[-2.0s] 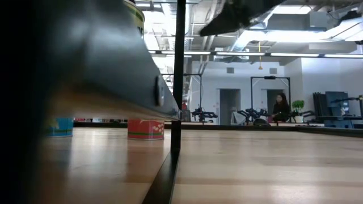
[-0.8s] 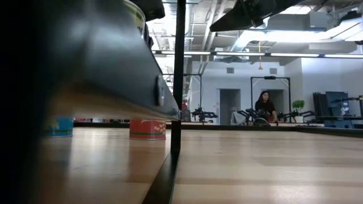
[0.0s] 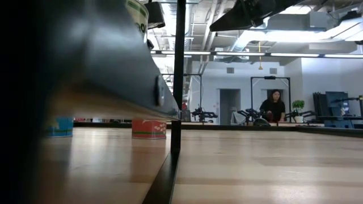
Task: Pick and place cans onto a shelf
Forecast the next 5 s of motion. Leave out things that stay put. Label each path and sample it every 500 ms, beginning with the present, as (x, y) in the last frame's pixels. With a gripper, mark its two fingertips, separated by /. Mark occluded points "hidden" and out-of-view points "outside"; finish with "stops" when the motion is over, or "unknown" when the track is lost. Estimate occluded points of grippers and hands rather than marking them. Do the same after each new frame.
red can: (149, 113) (150, 67) hidden hidden hidden hidden hidden hidden hidden hidden hidden
robot's left gripper: (158, 87)/(157, 88) (150, 45)/(150, 45) outside outside outside outside outside outside outside outside outside

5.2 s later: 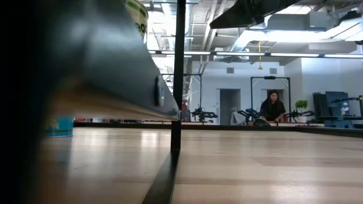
robot's left gripper: (58, 32)/(58, 32) (65, 76)/(56, 75) (66, 90)/(63, 91) (77, 48)/(77, 48) outside outside outside outside outside outside outside

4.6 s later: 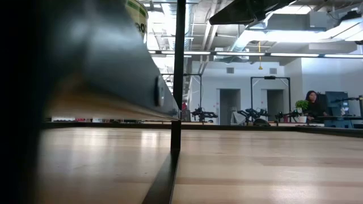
robot's left gripper: outside outside outside outside outside outside (124, 9)/(124, 9) (120, 18)/(120, 18) (103, 35)/(103, 35) (88, 44)/(88, 44) (92, 40)/(92, 40)
robot's right gripper: (211, 21)/(211, 22) (211, 21)/(211, 22) (211, 21)/(211, 22) (211, 20)/(211, 20) (212, 16)/(212, 16) (213, 23)/(213, 23) (226, 18)/(226, 18) (248, 25)/(248, 25) (271, 37)/(271, 37) (285, 43)/(285, 43) (282, 57)/(281, 57)

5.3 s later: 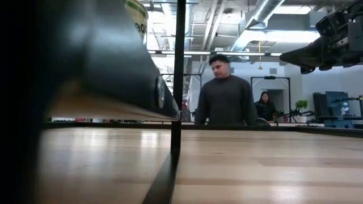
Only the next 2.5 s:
robot's left gripper: (92, 38)/(92, 38) (101, 50)/(101, 50) stops

